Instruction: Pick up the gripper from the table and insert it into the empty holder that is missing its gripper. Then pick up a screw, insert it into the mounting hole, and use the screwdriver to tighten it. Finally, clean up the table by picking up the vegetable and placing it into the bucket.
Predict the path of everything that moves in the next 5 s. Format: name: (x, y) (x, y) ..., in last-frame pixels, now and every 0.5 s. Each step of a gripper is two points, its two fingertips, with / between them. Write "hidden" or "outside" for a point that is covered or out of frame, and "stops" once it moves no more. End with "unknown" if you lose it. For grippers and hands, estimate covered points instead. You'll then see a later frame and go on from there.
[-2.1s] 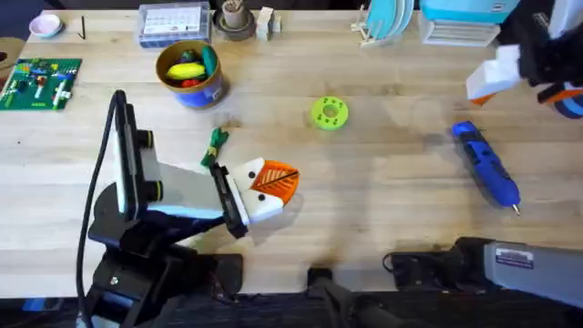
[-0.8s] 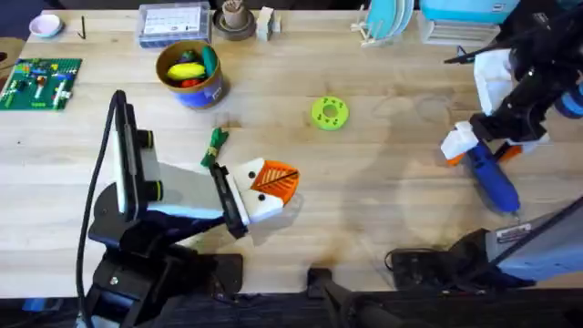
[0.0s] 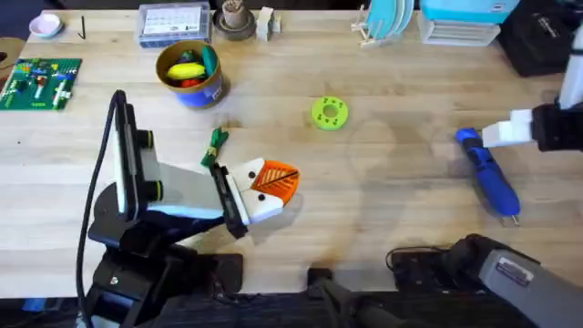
blue electric screwdriver: (489, 173) (488, 173) (486, 174) (487, 174) (487, 174) (487, 174) (487, 174) (486, 173) (494, 157) (489, 110) (451, 56)
right gripper: (486, 147)/(543, 150) (460, 155)/(519, 159) (455, 161)/(513, 159) (453, 160)/(510, 155) (451, 162)/(507, 155) (454, 164)/(501, 158) (462, 160)/(491, 156) (465, 157)/(491, 153) (474, 139)/(502, 138) (470, 92)/(500, 91) (439, 33)/(468, 34)

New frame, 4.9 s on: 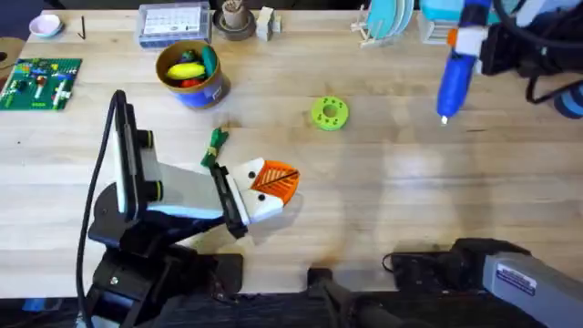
blue electric screwdriver: (463, 56) (405, 53) (344, 50) (279, 57) (241, 70) (233, 77) (229, 82) (228, 85) (226, 88) (231, 80) (273, 57)
right gripper: (449, 36)/(479, 38) (396, 21)/(423, 17) (338, 5)/(364, 0) (260, 26)/(291, 3) (219, 59)/(249, 25) (211, 72)/(240, 36) (207, 80)/(234, 42) (207, 84)/(234, 47) (207, 88)/(233, 51) (212, 80)/(239, 42) (254, 45)/(282, 13)

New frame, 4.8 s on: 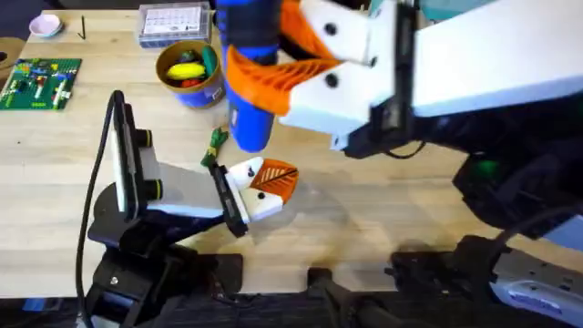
blue electric screwdriver: (251, 55) (308, 59) (389, 56) (374, 70) (361, 80) stops
right gripper: (229, 49)/(259, 9) (291, 38)/(316, 19) (371, 52)/(395, 41) (356, 72)/(370, 58) (345, 87)/(348, 70) (349, 83)/(346, 66) (353, 60)/(349, 42) (348, 31)/(349, 10) (304, 87)/(312, 60) (260, 143)/(275, 110) (236, 173)/(250, 143)

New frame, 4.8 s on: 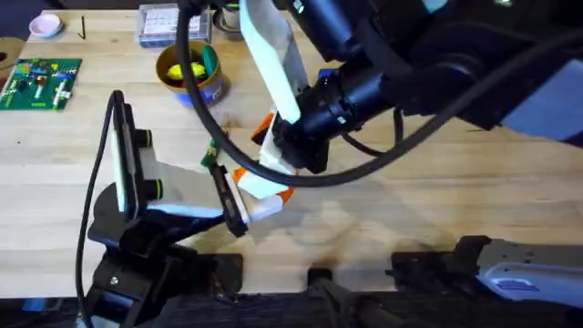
small black screw: hidden hidden hidden hidden hidden hidden (251, 170) (251, 170) (241, 151) (244, 156) (230, 144)
left gripper: (296, 168)/(298, 172) (296, 168)/(298, 172) (296, 168)/(298, 172) (296, 168)/(298, 172) (296, 168)/(298, 172) (296, 168)/(298, 172) (296, 168)/(298, 172) (296, 167)/(298, 171) (287, 151)/(305, 186) (290, 158)/(303, 179) (275, 141)/(301, 170)
right gripper: (234, 177)/(252, 139) (239, 168)/(247, 149) (244, 160)/(249, 147) (239, 176)/(254, 141) (237, 178)/(249, 154) (239, 169)/(243, 160) (234, 154)/(237, 148) (242, 133)/(245, 128) (277, 116)/(308, 77) (294, 103)/(318, 79) (312, 93)/(335, 74)

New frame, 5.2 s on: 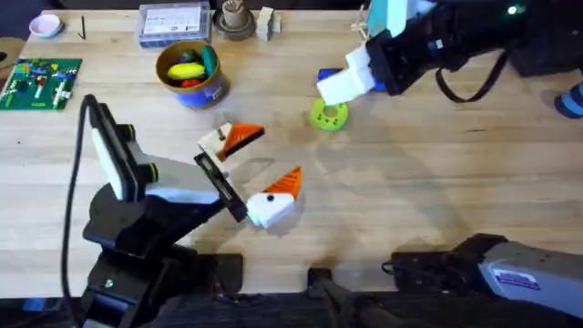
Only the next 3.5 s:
small black screw: (220, 134) (142, 112) hidden hidden hidden hidden hidden hidden
left gripper: (264, 128)/(301, 166) (189, 110)/(245, 117) (187, 121)/(243, 127) (193, 133)/(244, 139) (212, 138)/(222, 140) (203, 123)/(212, 125) (177, 80)/(186, 81) (169, 67)/(178, 69)
right gripper: (319, 89)/(343, 69) (384, 66)/(414, 50) (449, 55)/(509, 52) (461, 56)/(532, 59) stops

